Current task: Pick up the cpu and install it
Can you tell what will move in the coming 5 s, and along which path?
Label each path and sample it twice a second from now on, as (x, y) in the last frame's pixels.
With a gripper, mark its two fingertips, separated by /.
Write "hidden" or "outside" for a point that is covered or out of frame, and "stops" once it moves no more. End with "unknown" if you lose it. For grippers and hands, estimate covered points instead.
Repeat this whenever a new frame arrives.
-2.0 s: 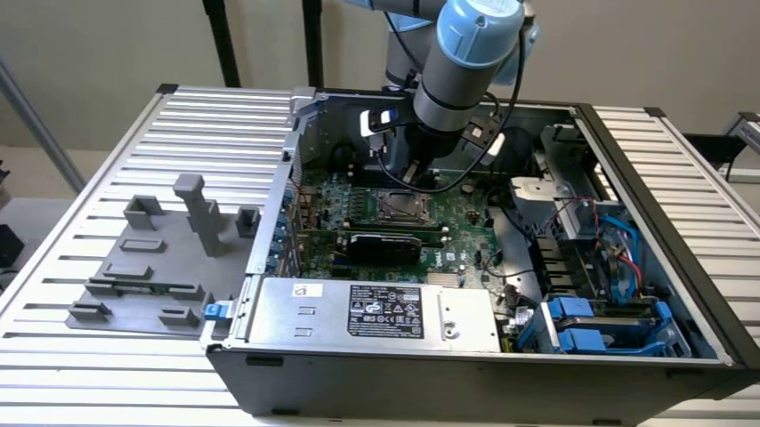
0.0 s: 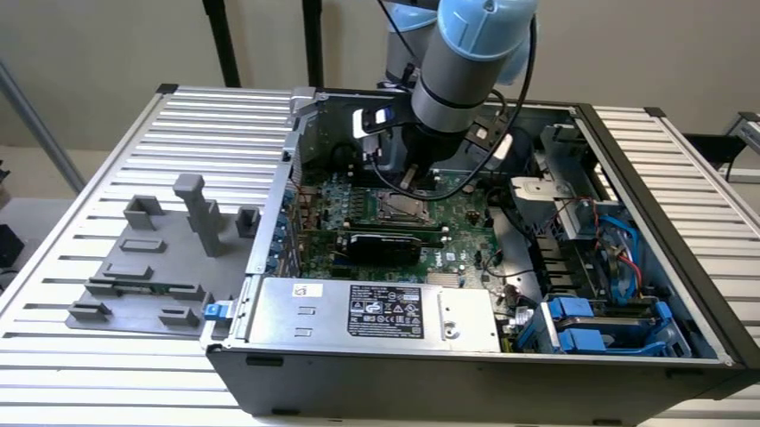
gripper: (408, 190)/(408, 189) (406, 192)/(406, 192) (403, 194)/(403, 194) (400, 195)/(400, 195) (395, 195)/(395, 194) (389, 195)/(389, 195) (384, 196)/(384, 196) (382, 199)/(382, 199) (381, 204)/(381, 203) (378, 207)/(379, 207) (375, 211)/(375, 211)

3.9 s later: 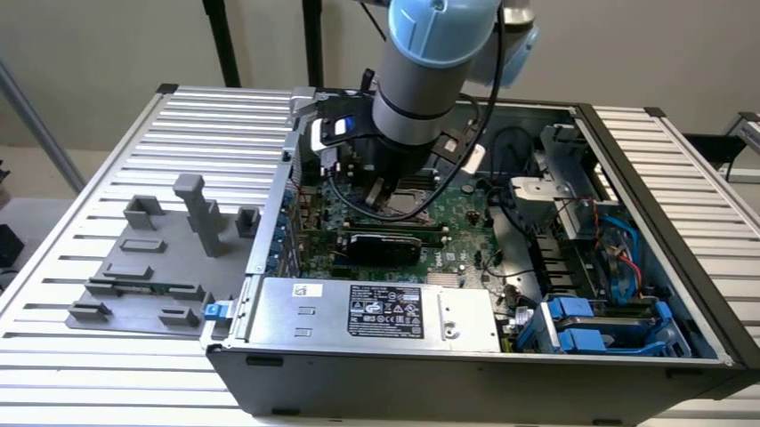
gripper: (382, 203)/(382, 203) (379, 206)/(379, 206) (376, 210)/(376, 210) (374, 214)/(374, 213) stops

